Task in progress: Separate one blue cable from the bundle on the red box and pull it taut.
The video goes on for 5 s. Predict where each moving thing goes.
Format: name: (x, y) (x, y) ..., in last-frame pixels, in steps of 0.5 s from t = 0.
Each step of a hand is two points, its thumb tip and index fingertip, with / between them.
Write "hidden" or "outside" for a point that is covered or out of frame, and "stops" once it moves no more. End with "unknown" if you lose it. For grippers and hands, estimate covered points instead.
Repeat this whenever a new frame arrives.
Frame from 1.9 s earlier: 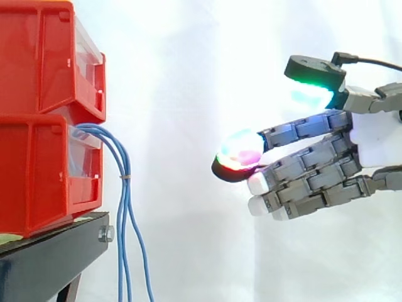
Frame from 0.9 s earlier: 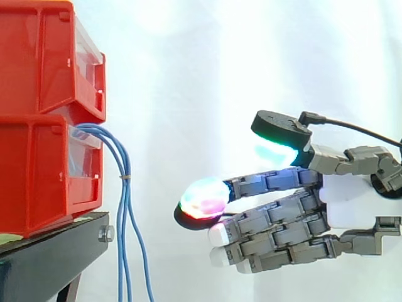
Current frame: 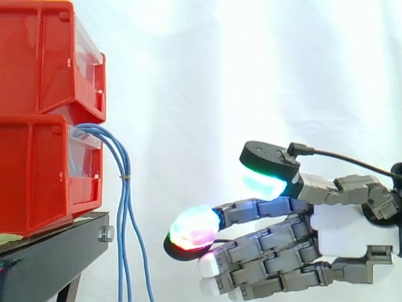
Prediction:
blue cable: (130, 208) (130, 208) (130, 208) (131, 207) (134, 206) (138, 204) (148, 199) (178, 190) (190, 158) (184, 125) (187, 135)
blue cable: (126, 198) (126, 198) (126, 198) (127, 198) (130, 197) (135, 196) (143, 193) (163, 188) (177, 166) (182, 141) (179, 146)
blue cable: (122, 196) (122, 196) (122, 196) (123, 196) (126, 196) (129, 195) (137, 193) (154, 189) (169, 168) (176, 144) (164, 149)
small tan tie: (126, 177) (126, 177) (126, 177) (126, 176) (128, 174) (130, 172) (135, 165) (143, 152) (141, 114) (134, 73) (133, 82)
robot hand with glowing fingertips: (246, 182)/(185, 230) (209, 198)/(149, 247) (186, 218)/(119, 266) (176, 218)/(102, 268) (170, 204)/(99, 262) (168, 187)/(102, 253) (170, 161)/(112, 230) (184, 141)/(134, 202) (186, 115)/(136, 152) (177, 89)/(127, 100) (179, 98)/(134, 108)

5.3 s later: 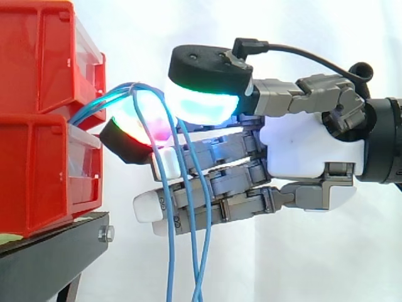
blue cable: (188, 142) (199, 139) (208, 147) (206, 158) (200, 167) (194, 175) (197, 179) (207, 180) (216, 181) (222, 178) (213, 160)
blue cable: (177, 148) (181, 143) (187, 148) (178, 163) (162, 181) (146, 198) (142, 204) (146, 203) (150, 202) (155, 202) (161, 197)
blue cable: (156, 152) (167, 150) (172, 155) (170, 164) (166, 173) (162, 182) (156, 187) (148, 190) (141, 193) (144, 194) (149, 192)
clear plastic bin flap: (84, 153) (98, 165) (90, 189) (83, 201) stops
small tan tie: (133, 87) (141, 94) (151, 108) (154, 137) (152, 176) (150, 215) (153, 229) (158, 225) (163, 221) (170, 220) (175, 209)
robot hand with glowing fingertips: (180, 103)/(138, 113) (184, 101)/(154, 129) (190, 118)/(167, 149) (200, 141)/(177, 166) (212, 160)/(190, 184) (225, 180)/(202, 202) (237, 187)/(216, 210) (250, 186)/(231, 211) (263, 186)/(246, 212) (273, 176)/(259, 203) (263, 136)/(248, 163)

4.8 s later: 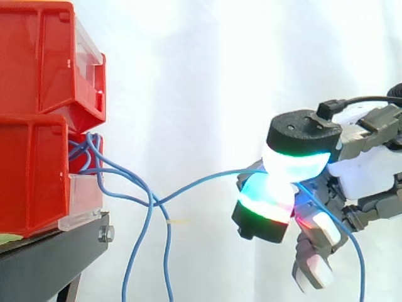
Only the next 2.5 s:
blue cable: (225, 174) (195, 140) (192, 136) stops
blue cable: (159, 203) (164, 187) stops
blue cable: (150, 195) (148, 186) stops
small tan tie: (176, 221) (174, 189) stops
robot hand with glowing fingertips: (279, 167)/(266, 194) (239, 89)/(220, 117) (237, 84)/(217, 112) stops

